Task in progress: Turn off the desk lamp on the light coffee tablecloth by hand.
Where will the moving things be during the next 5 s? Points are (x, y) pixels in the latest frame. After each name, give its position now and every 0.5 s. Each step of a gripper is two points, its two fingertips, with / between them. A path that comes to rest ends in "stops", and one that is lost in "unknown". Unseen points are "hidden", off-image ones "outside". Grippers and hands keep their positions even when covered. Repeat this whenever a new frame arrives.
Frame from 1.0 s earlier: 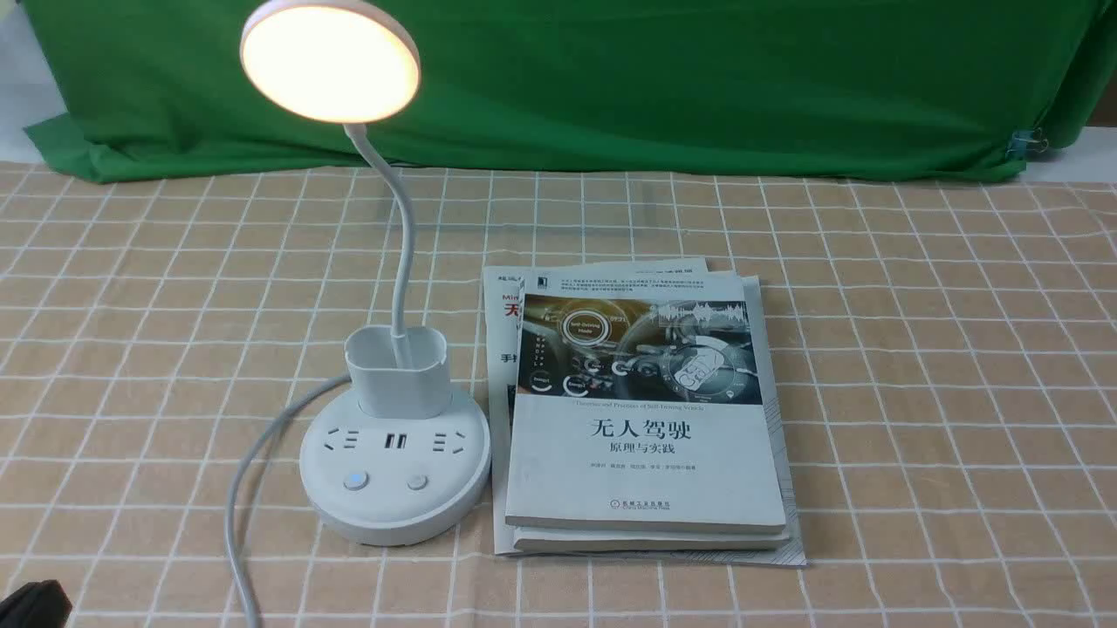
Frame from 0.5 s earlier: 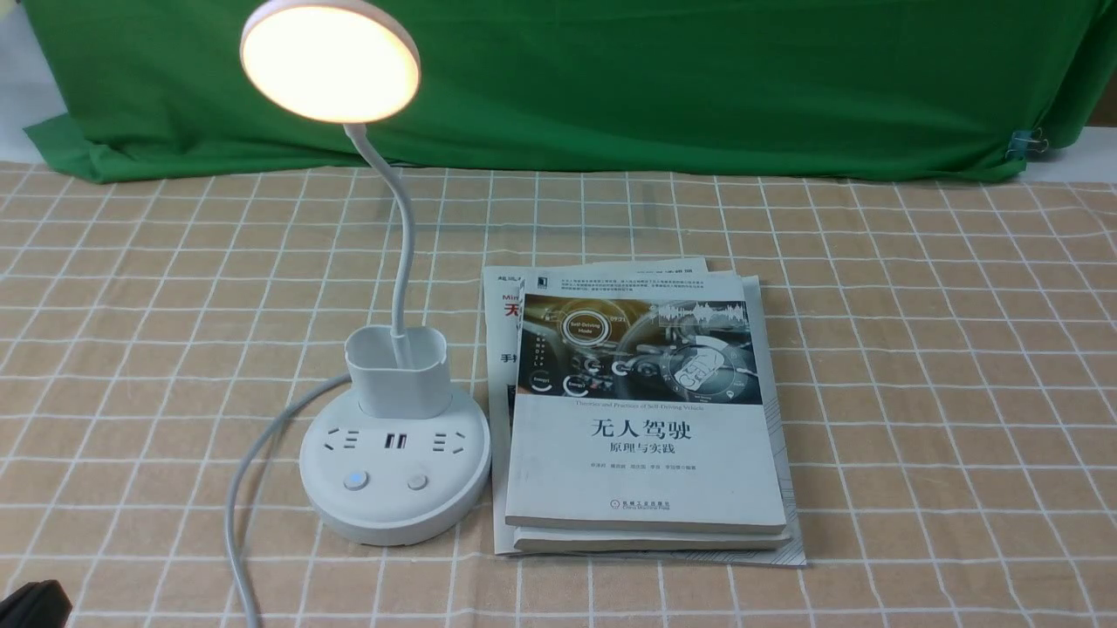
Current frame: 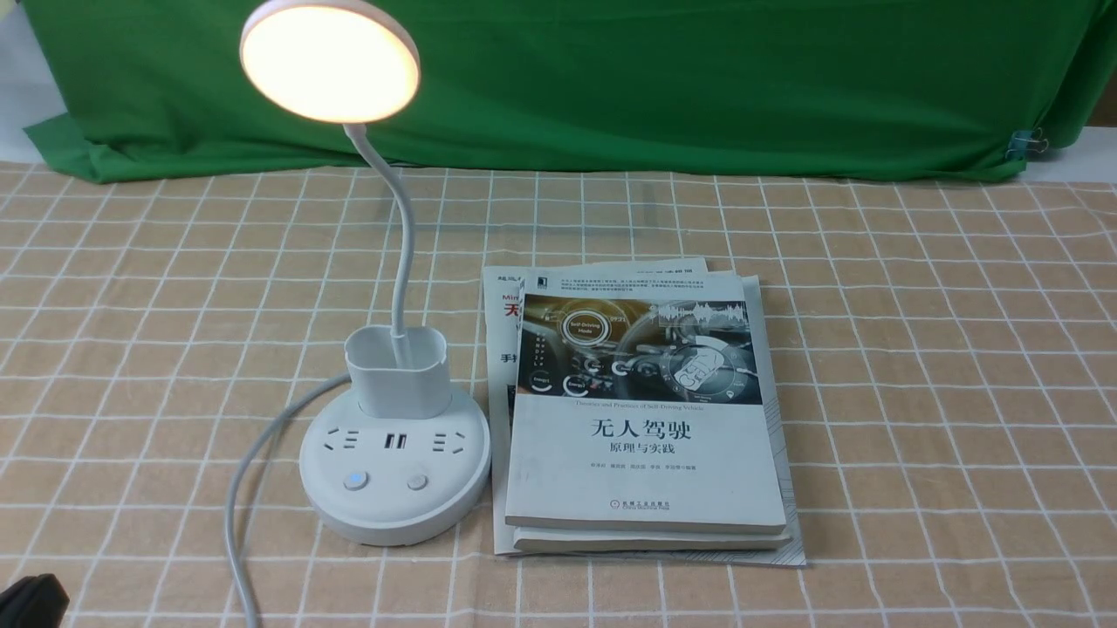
robot's left gripper: (12, 593)/(15, 593) outside (52, 474)/(56, 472) (246, 489)/(248, 489) (438, 465)/(438, 465) (426, 484)/(426, 484) (432, 448)/(432, 448) (430, 478)/(430, 478) (429, 435)/(430, 435) (424, 460)/(425, 460) (332, 429)/(333, 430)

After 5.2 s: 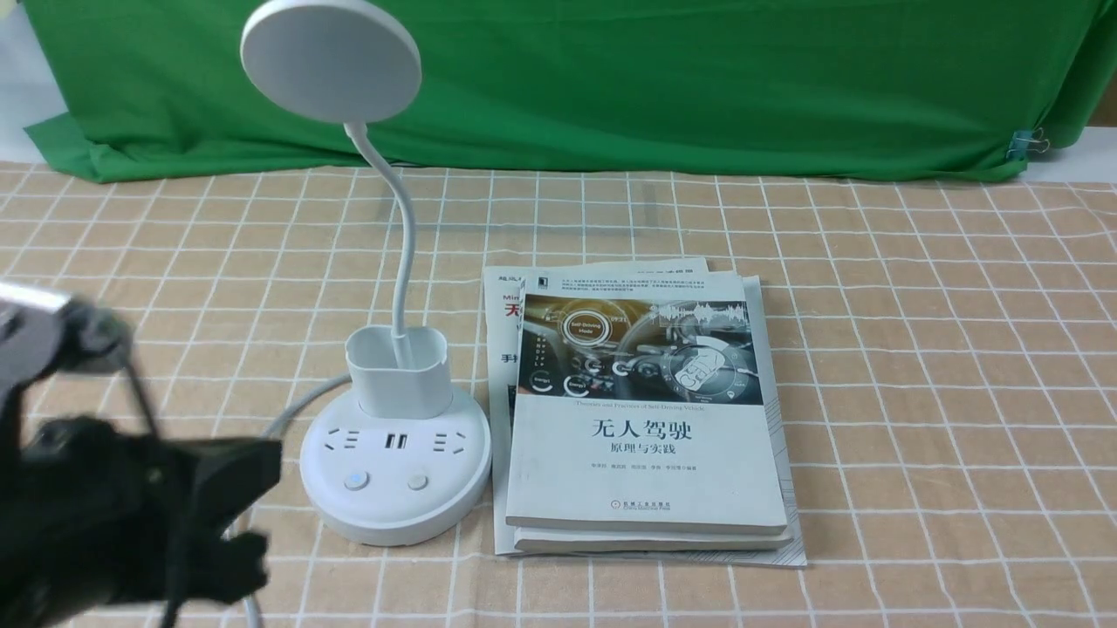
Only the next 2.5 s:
robot's left gripper: (267, 443)/(267, 443) (211, 584)/(212, 584) (193, 593)/(194, 594) (18, 590)/(18, 590) stops

